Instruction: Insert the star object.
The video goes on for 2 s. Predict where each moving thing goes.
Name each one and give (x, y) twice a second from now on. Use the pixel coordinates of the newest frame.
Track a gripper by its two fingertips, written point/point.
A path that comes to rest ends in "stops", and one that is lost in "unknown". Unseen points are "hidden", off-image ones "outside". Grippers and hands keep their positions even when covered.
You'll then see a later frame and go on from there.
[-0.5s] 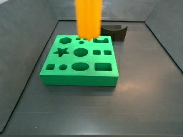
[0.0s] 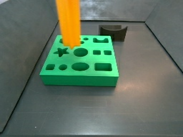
orange star-shaped peg: (69, 22) (62, 27) (56, 32) (57, 38) (58, 43)
robot gripper: outside outside (45, 10)/(61, 11) (48, 19)/(63, 20) (51, 25)/(65, 25)

